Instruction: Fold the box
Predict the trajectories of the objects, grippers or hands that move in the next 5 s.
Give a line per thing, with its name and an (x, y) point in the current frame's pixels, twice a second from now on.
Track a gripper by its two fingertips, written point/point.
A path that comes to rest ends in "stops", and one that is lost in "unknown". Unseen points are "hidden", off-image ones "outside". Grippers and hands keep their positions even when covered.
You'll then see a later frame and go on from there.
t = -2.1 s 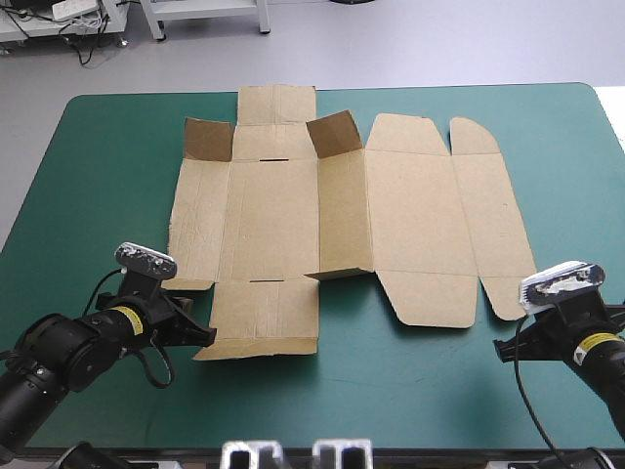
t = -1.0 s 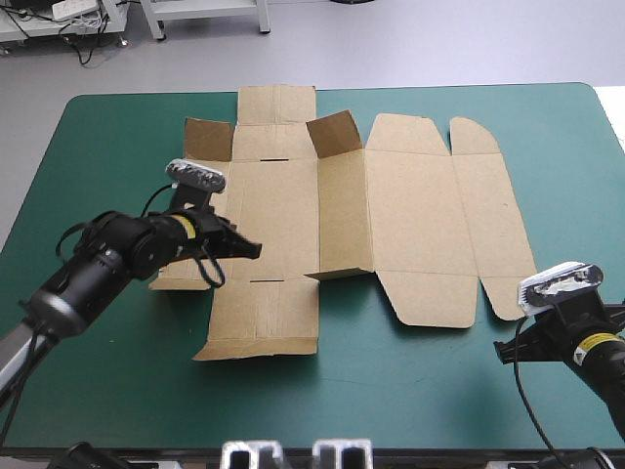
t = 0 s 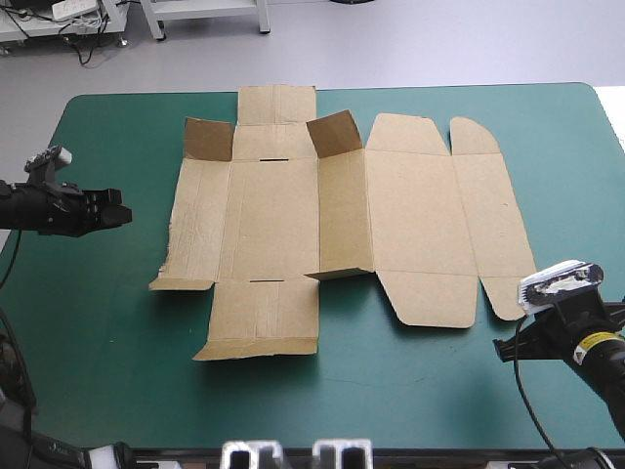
brown cardboard box: (338, 219) (340, 219) (343, 219) (346, 220) (358, 249) (346, 273) (316, 283) (310, 284) (310, 281) (297, 283) (288, 283)
left gripper: (132, 214)/(126, 221) (167, 226)/(162, 232) (202, 238)/(197, 243) (219, 237)/(214, 241) (234, 210)/(230, 210) (245, 201)/(243, 196) (248, 204)/(248, 198) (251, 204)/(251, 197) stops
right gripper: (535, 318)/(541, 316) (534, 319)/(540, 317) (533, 321)/(539, 319) (532, 321)/(538, 320) (529, 300)/(535, 298) (520, 239)/(525, 237) (507, 163)/(512, 161) (472, 145)/(476, 143) (430, 141)/(434, 139) (424, 173)/(428, 172) (417, 209)/(420, 207)

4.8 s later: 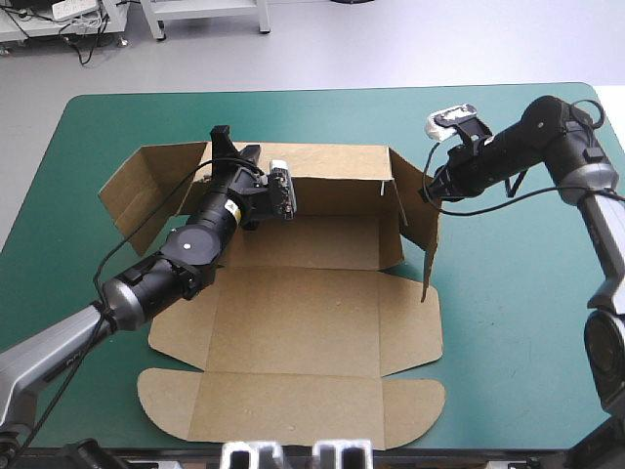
brown cardboard box: (289, 283) (287, 283) (286, 281) (285, 279) (283, 273) (283, 271) (284, 274) (284, 277) (286, 279) (287, 279) (300, 279)
left gripper: (253, 200)/(253, 193) (259, 202)/(259, 195) (262, 198)/(262, 191) (264, 194)/(264, 188) (257, 194)/(257, 187) (254, 194)/(254, 187) (257, 195)/(257, 188) (261, 196)/(261, 189) (264, 195)/(264, 189) (268, 193)/(268, 186) (292, 211)/(284, 166)
right gripper: (421, 193)/(425, 192) (410, 235)/(413, 232) (410, 228)/(413, 225) (412, 216)/(415, 213) (417, 199)/(420, 196) (415, 195)/(419, 192) (399, 216)/(403, 213) (383, 237)/(387, 234) (370, 239)/(377, 235) (362, 207)/(378, 201) (380, 190)/(388, 186)

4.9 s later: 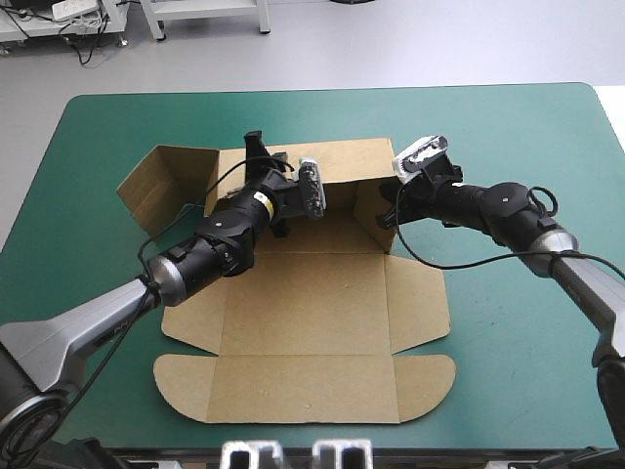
brown cardboard box: (295, 277) (323, 293) (363, 276) (383, 277) (405, 295) (404, 293) (386, 276) (384, 273) (384, 273) (404, 263) (411, 238)
left gripper: (285, 210)/(277, 164) (328, 219)/(317, 174) (324, 215)/(309, 178) (274, 178)/(249, 159) (184, 171)/(162, 164) (153, 175)/(145, 173) (150, 178)/(144, 176) (149, 178)/(144, 177) (149, 178)/(144, 176) (145, 180)/(140, 178) (155, 186)/(151, 187)
right gripper: (379, 191)/(388, 187) (383, 187)/(390, 183) (423, 170)/(430, 168) (442, 170)/(449, 168) (459, 180)/(466, 178) (452, 171)/(459, 170) (442, 162)/(458, 160) (438, 170)/(452, 168) (434, 183)/(444, 181) (447, 163)/(455, 162) (456, 127)/(463, 128)

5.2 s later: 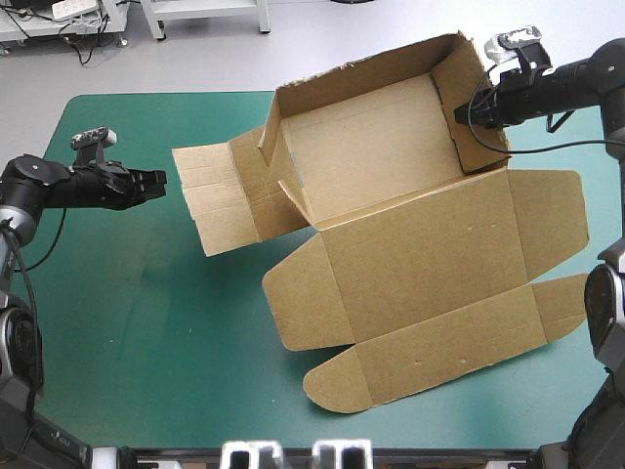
brown cardboard box: (406, 226) (386, 208) (391, 208) (418, 213) (406, 219) (386, 216) (367, 215) (366, 240) (362, 263) (356, 265) (356, 264)
left gripper: (165, 190)/(161, 193) (209, 192)/(209, 195) (251, 177)/(251, 180) (277, 161)/(277, 165) (272, 151)/(272, 155) (274, 144)/(272, 148) (272, 144)/(263, 148) (278, 169)/(268, 171) (289, 180)/(283, 181) (291, 175)/(285, 175) (295, 177)/(283, 176)
right gripper: (455, 115)/(462, 117) (447, 99)/(454, 101) (448, 97)/(455, 99) (454, 102)/(461, 104) (435, 107)/(442, 109) (421, 108)/(427, 109) (408, 112)/(415, 112) (413, 142)/(420, 142) (422, 173)/(429, 172) (425, 181)/(432, 181) (417, 187)/(435, 184)

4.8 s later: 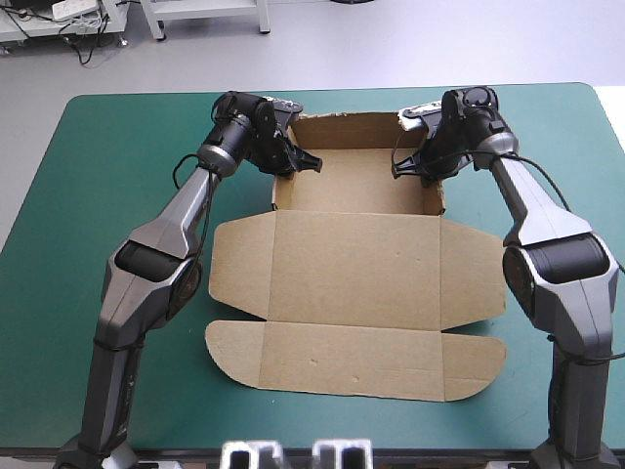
brown cardboard box: (356, 265) (356, 264) (357, 262) (357, 262) (357, 262) (357, 262) (357, 262) (371, 261) (475, 229) (553, 227) (557, 241)
left gripper: (292, 176)/(286, 176) (301, 176)/(276, 174) (289, 151)/(267, 148) (262, 193)/(242, 188) (235, 235)/(218, 228) (208, 270)/(194, 260) (183, 272)/(170, 263) (168, 282)/(155, 274) stops
right gripper: (424, 184)/(431, 184) (403, 190)/(446, 182) (415, 151)/(449, 147) (422, 181)/(450, 173) (429, 211)/(451, 198) (435, 217)/(452, 202) (421, 179)/(446, 172) (419, 175)/(433, 172) (536, 154)/(543, 154) outside outside

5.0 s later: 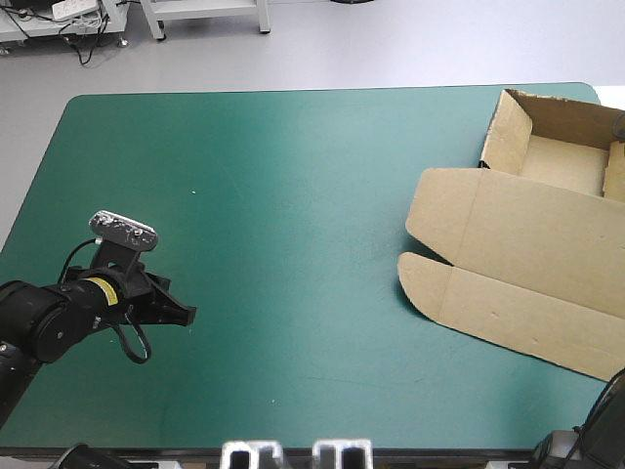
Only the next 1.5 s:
left gripper: (168, 286)/(155, 278) (172, 276)/(158, 269) (178, 277)/(163, 269) (183, 305)/(168, 296)
right gripper: outside outside (467, 142)/(467, 120) (471, 261)/(471, 238)

